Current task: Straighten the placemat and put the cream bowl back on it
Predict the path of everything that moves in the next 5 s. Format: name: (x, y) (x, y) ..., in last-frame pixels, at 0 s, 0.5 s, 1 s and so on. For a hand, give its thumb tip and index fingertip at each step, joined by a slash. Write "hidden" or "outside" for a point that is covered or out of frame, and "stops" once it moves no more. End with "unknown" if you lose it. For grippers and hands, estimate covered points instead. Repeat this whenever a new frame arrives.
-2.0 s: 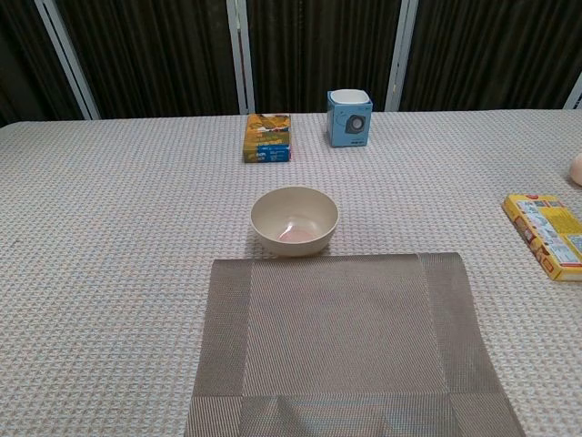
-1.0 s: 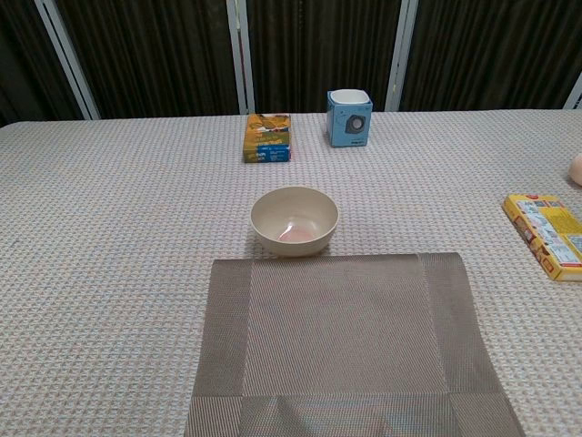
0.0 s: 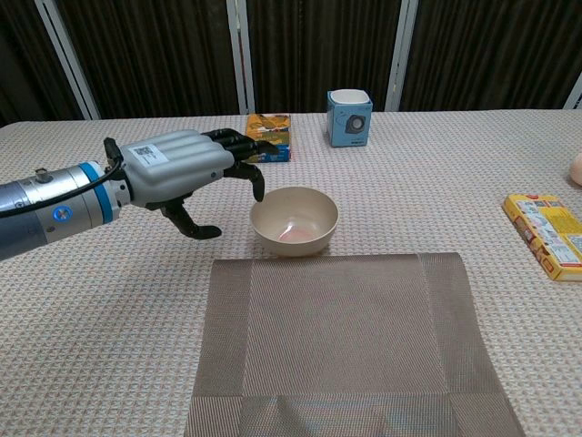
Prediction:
cream bowl: (295, 221) (295, 221) (267, 207) (179, 170) (38, 171) (11, 210) (13, 218) stops
left robot hand: (218, 232)/(259, 198) (252, 248)/(280, 229) (227, 218)/(238, 210) (135, 171)/(146, 160) (0, 168)/(0, 160) outside (22, 203)/(53, 93) (125, 351)/(194, 285) (152, 404)/(187, 385) (156, 435)/(195, 431) (166, 435)/(202, 435)

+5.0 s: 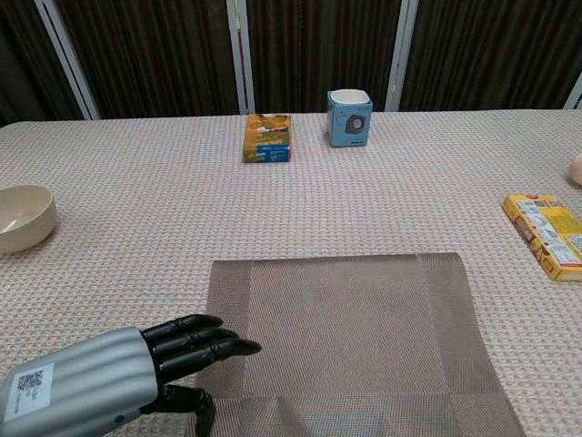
brown woven placemat: (346, 349) (349, 346) (350, 344) (351, 343) (352, 342) (352, 341) (353, 340) (353, 338) (345, 339) (336, 315) (303, 273)
left robot hand: (166, 435)/(202, 435) (185, 435)/(222, 433) (193, 435)/(230, 425) (206, 432)/(238, 416) (211, 432)/(240, 419) (214, 429)/(236, 421) (220, 416)/(226, 415) (226, 391)/(233, 389) (242, 239)/(248, 236) (195, 138)/(200, 135) (151, 153)/(161, 127)

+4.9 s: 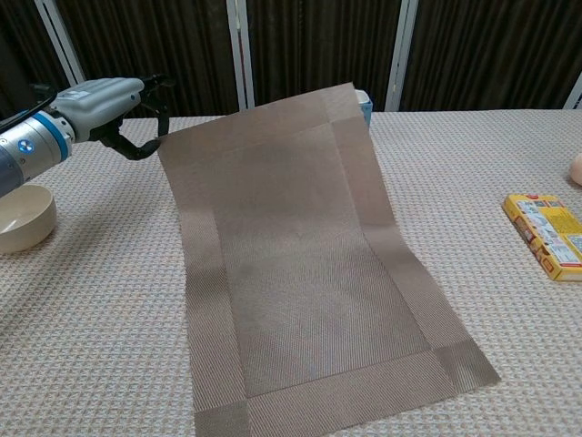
brown woven placemat: (304, 269) (299, 285) (299, 285) (299, 285) (299, 285) (299, 285) (297, 283) (296, 282) (294, 280) stops
left robot hand: (158, 143)/(163, 136) (131, 185)/(155, 103) outside outside outside outside outside outside outside outside outside
right robot hand: outside outside outside (566, 336)/(467, 218) (500, 379)/(400, 274) (474, 371)/(381, 271) (464, 365)/(378, 268) (458, 361)/(377, 268) (447, 344)/(375, 264) (442, 328)/(381, 276) (448, 316)/(415, 306)

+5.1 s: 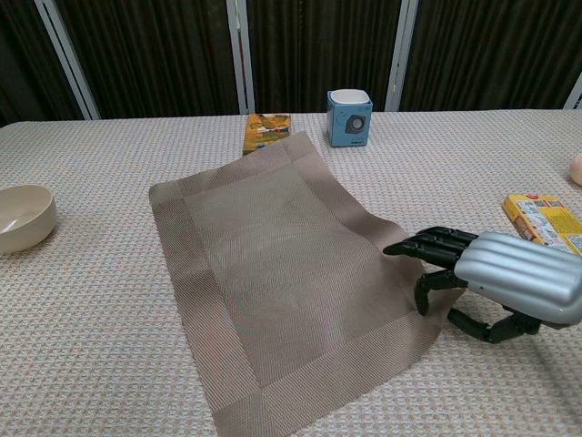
brown woven placemat: (291, 278) (311, 288) (396, 308) (420, 276) (414, 255) (405, 263) (403, 265) (403, 265) (404, 265) (409, 264) (411, 264)
left robot hand: outside outside outside outside outside outside (73, 229)/(136, 133) (156, 259)/(201, 216) (195, 276)/(239, 237) (205, 286)/(249, 251) (207, 289)/(248, 261)
right robot hand: (449, 313)/(423, 312) (463, 297)/(464, 322) (562, 280)/(573, 308) (555, 157)/(566, 174) (529, 113)/(454, 72) outside outside outside outside outside outside

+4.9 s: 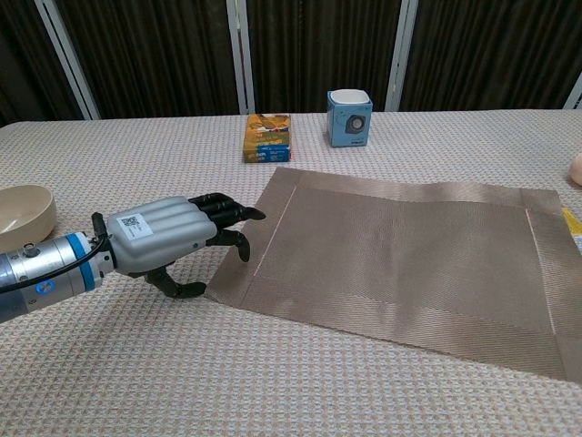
brown woven placemat: (409, 264) (416, 263) (417, 265) (400, 274) (353, 294) (302, 316) (292, 319) (289, 320) stops
left robot hand: (204, 288)/(245, 259) (219, 292)/(262, 266) (230, 285)/(265, 274) (236, 268)/(248, 276) (189, 277)/(201, 294) (126, 317)/(138, 339) (103, 309)/(119, 316) (39, 258)/(73, 198) outside outside outside

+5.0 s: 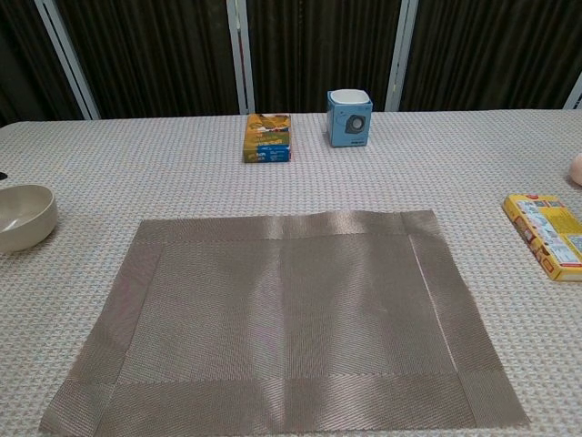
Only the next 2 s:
cream bowl: (14, 218) (41, 191) (146, 216) (236, 251) (263, 271)
left robot hand: outside (30, 221)/(24, 206) (115, 253)/(114, 242) (198, 285)/(201, 276) (197, 282)/(238, 215)

